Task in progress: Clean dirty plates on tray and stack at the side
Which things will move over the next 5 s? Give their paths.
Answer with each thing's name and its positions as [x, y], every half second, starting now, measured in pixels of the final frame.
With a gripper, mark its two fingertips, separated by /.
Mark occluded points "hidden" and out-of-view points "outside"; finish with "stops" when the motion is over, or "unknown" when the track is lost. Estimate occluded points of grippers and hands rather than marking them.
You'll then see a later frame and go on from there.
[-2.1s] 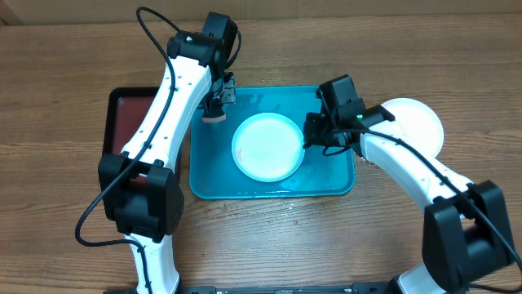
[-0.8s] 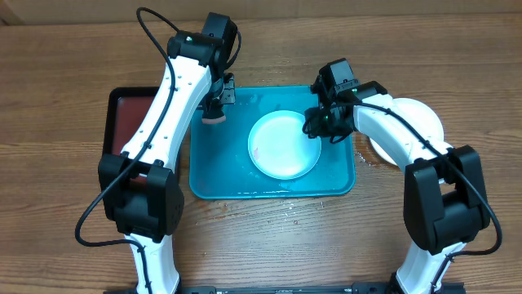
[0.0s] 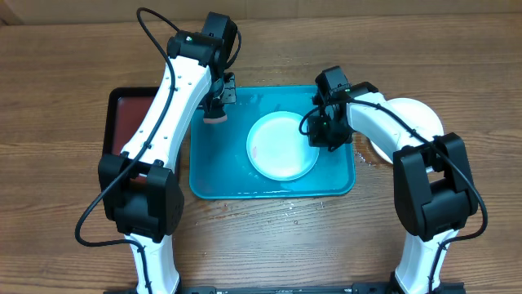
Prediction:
light blue plate: [282, 146] [277, 144] [272, 141] [271, 140] [270, 139] [272, 132] [268, 137] [276, 143] [293, 146] [309, 136] [321, 121]
green and pink sponge: [214, 111] [234, 121] [253, 130] [254, 131] [251, 135] [260, 127] [248, 123] [231, 88] stops
robot's left gripper: [213, 104]/[214, 104] [229, 115]/[229, 115] [258, 129]/[258, 129] [255, 117]/[255, 117] [253, 137]/[253, 137] [258, 120]/[258, 120] [240, 115]/[240, 115] [217, 74]/[218, 74] [228, 78]/[228, 78] stops
robot's right gripper: [317, 143]/[317, 143] [306, 150]/[306, 150] [306, 150]/[306, 150] [305, 149]/[305, 149] [305, 149]/[305, 149] [306, 148]/[306, 148] [304, 149]/[304, 149] [306, 155]/[306, 155] [342, 144]/[343, 144] [349, 142]/[349, 142] [352, 137]/[352, 137]

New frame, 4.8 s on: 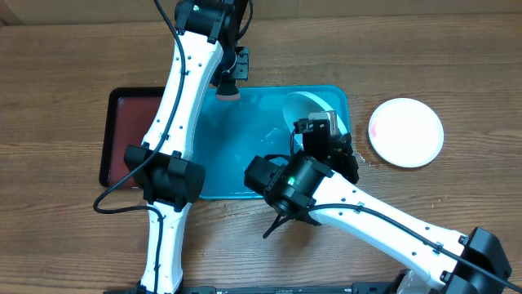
light blue plate: [315, 129] [329, 109] [383, 108] [405, 113] [405, 120] [406, 128] stops
green and pink sponge: [228, 87] [228, 88] [228, 89] [218, 91] [203, 92] [187, 94] [175, 107] [164, 127] [159, 140] stops
robot's left gripper: [228, 80]/[228, 80] [227, 81]/[228, 81] [227, 83]/[227, 83] [227, 83]/[227, 83] [222, 85]/[222, 85] [190, 69]/[190, 69] [159, 112]/[159, 112] [161, 135]/[162, 135] [152, 141]/[157, 140] [131, 110]/[140, 107] [119, 106]/[161, 90]
robot's right gripper: [351, 138]/[351, 138] [365, 135]/[365, 135] [402, 123]/[402, 123] [443, 156]/[444, 156] [419, 152]/[430, 166] [406, 145]/[422, 160] [363, 134]/[387, 147] [354, 135]/[380, 146] [354, 135]/[381, 147] [363, 139]/[385, 147] [395, 106]/[444, 122]

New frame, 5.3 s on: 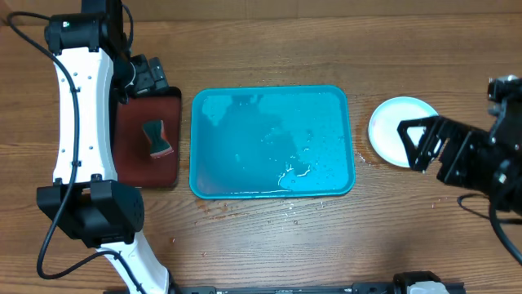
robot's left gripper: [119, 106]/[161, 90] [119, 106]/[161, 90] [120, 106]/[162, 90] [120, 106]/[162, 90] [120, 106]/[162, 90] [123, 105]/[165, 89] [65, 87]/[132, 72] [82, 153]/[136, 138] [123, 166]/[167, 159] [135, 177]/[176, 170] [135, 176]/[177, 170]
robot's right gripper: [402, 128]/[450, 139] [400, 112]/[450, 115] [384, 143]/[434, 130] [363, 171]/[406, 159] stops

